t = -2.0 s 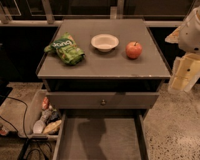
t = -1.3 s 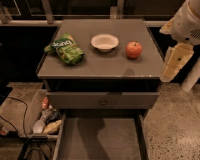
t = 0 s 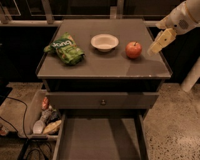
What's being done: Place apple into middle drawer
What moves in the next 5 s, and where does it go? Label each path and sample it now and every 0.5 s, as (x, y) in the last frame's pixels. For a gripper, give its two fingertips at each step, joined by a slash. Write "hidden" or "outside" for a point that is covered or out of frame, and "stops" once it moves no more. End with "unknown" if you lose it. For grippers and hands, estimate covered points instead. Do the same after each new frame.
red apple: (134, 50) (134, 50) (134, 50) (134, 50) (134, 50) (134, 50) (134, 49) (134, 49) (134, 48) (141, 48) (149, 49)
robot gripper with yellow fingers: (150, 53)/(157, 25) (146, 53)/(153, 27) (145, 54)/(152, 28) (141, 56)/(150, 33) (134, 58)/(144, 38) (134, 57)/(143, 39) (133, 54)/(137, 43) (133, 54)/(137, 43) (133, 53)/(137, 42) (141, 55)/(145, 42) (149, 57)/(153, 41)

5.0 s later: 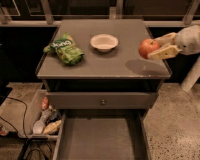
red apple: (149, 49) (152, 64) (155, 80) (156, 92) (151, 99) (142, 109) (128, 128) (120, 141) (122, 141) (121, 135) (119, 129)
robot gripper with yellow fingers: (149, 57)/(153, 41) (152, 73)/(156, 56) (154, 89)/(159, 71) (154, 102)/(160, 83) (149, 108)/(155, 90) (140, 118)/(147, 101) (125, 137)/(133, 121) (117, 151)/(126, 133) (118, 151)/(127, 133) (117, 144)/(127, 129) (114, 136)/(125, 123)

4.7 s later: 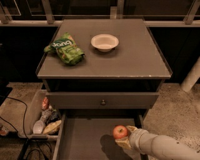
red apple: (120, 133) (118, 126) (117, 122) (117, 118) (115, 118) (113, 119) (112, 122) (112, 125) (112, 130) (111, 133) (111, 133)
robot gripper with yellow fingers: (116, 141)/(126, 127) (114, 134)/(124, 122) (112, 128)/(123, 118) (113, 124)/(123, 114) (112, 124)/(121, 113) (110, 126)/(118, 114) (110, 128)/(117, 116) (110, 132)/(117, 120) (110, 136)/(117, 124) (110, 140)/(115, 126) (109, 140)/(115, 127)

